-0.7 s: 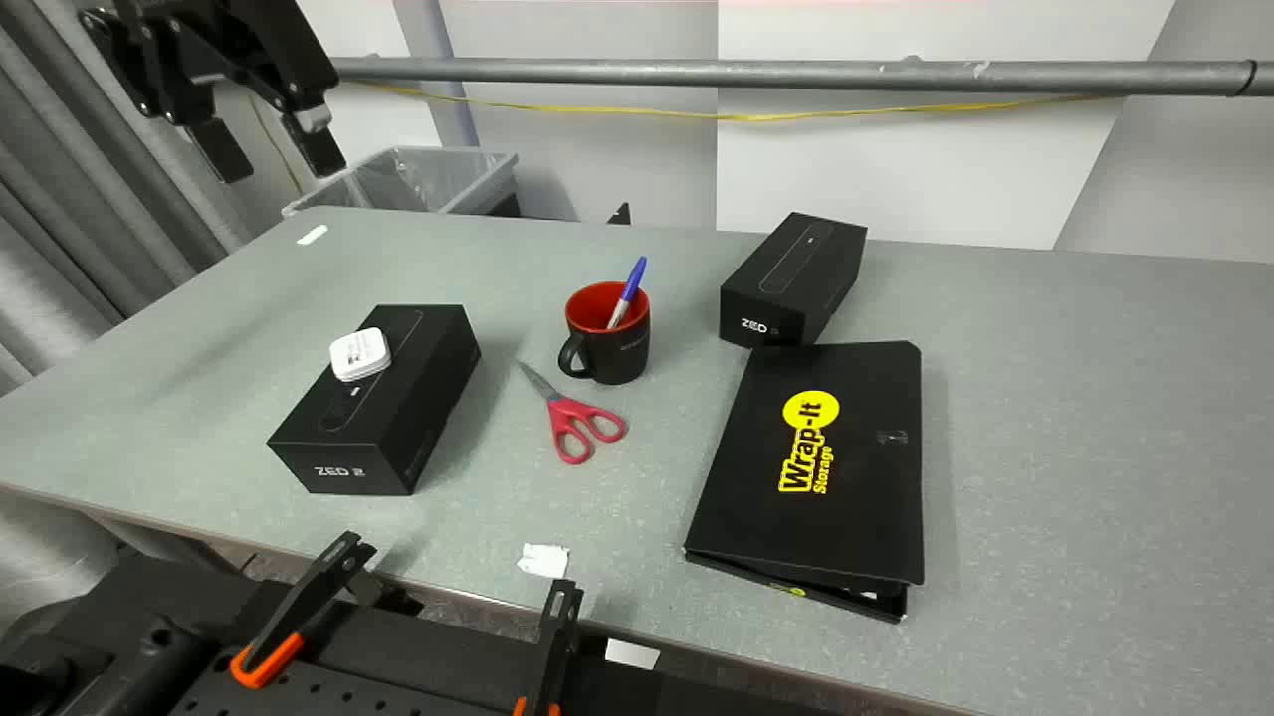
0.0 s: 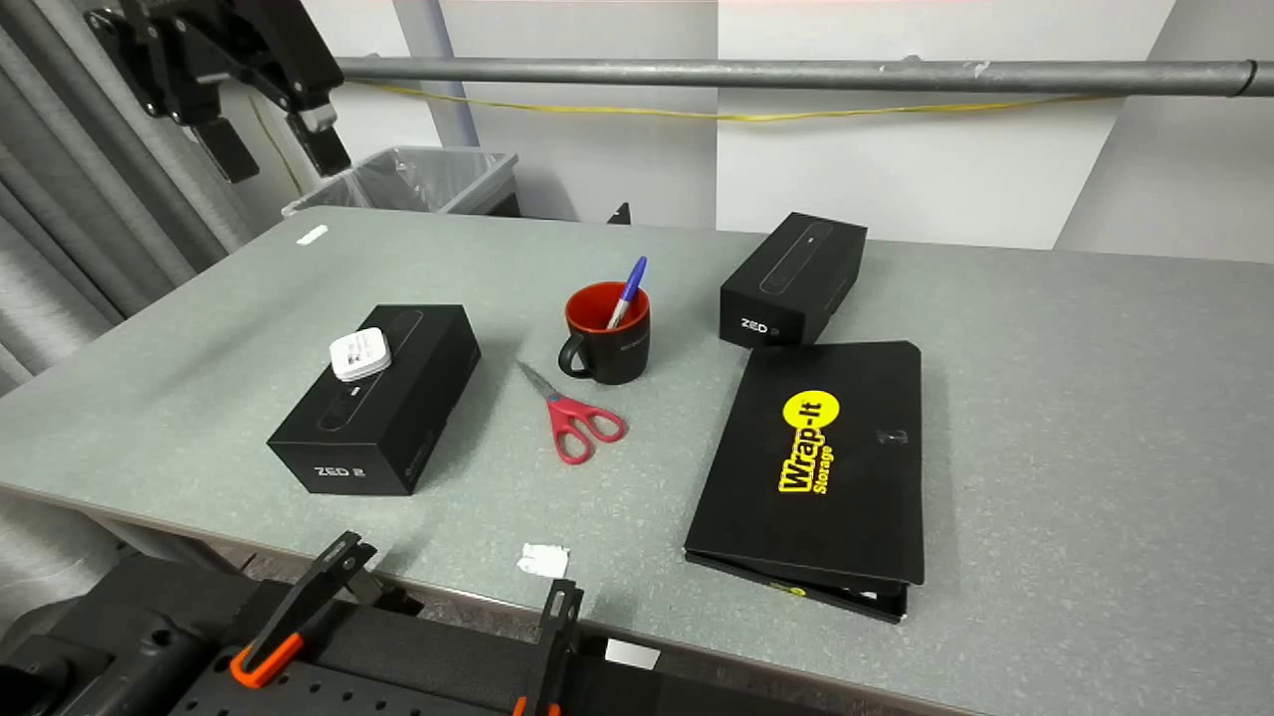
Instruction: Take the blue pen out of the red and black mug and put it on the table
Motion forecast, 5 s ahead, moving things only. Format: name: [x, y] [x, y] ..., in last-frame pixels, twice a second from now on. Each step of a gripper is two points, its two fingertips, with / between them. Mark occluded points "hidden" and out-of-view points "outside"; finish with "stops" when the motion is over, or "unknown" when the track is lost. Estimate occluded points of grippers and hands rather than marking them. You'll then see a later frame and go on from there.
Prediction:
blue-capped pen: [617, 310] [617, 310] [617, 310] [617, 310] [617, 310] [617, 310] [617, 311] [616, 311] [608, 289] [561, 216] [526, 225]
black two-finger gripper: [243, 175]/[336, 167] [351, 177]/[439, 177] [460, 178]/[541, 187] [528, 190]/[602, 204] [561, 216]/[629, 230] [594, 242]/[655, 256] [614, 263]/[663, 276] [625, 267]/[654, 276] [625, 241]/[639, 248] [578, 166]/[592, 173] [546, 178]/[560, 186]

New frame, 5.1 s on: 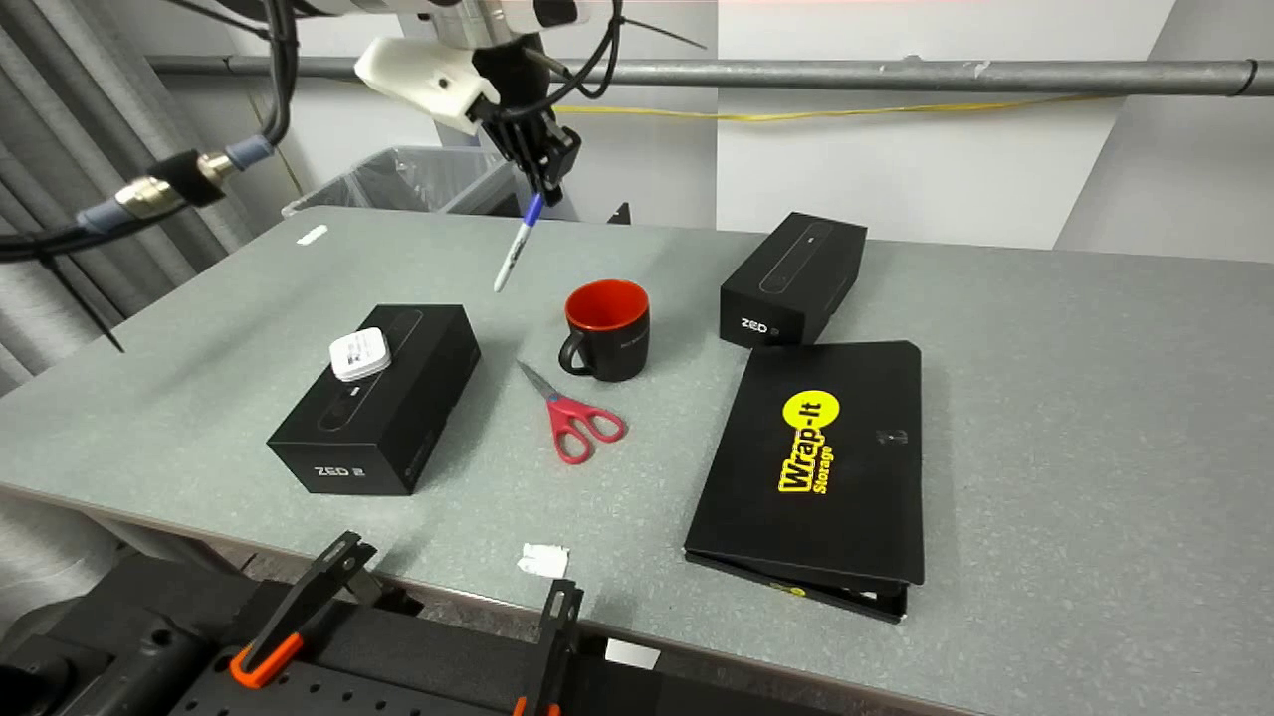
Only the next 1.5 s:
blue-capped pen: [520, 239] [552, 273] [563, 304] [574, 322]
black two-finger gripper: [539, 193]/[553, 201] [572, 232]/[586, 238] [576, 255]/[594, 263] [554, 246]/[596, 263]

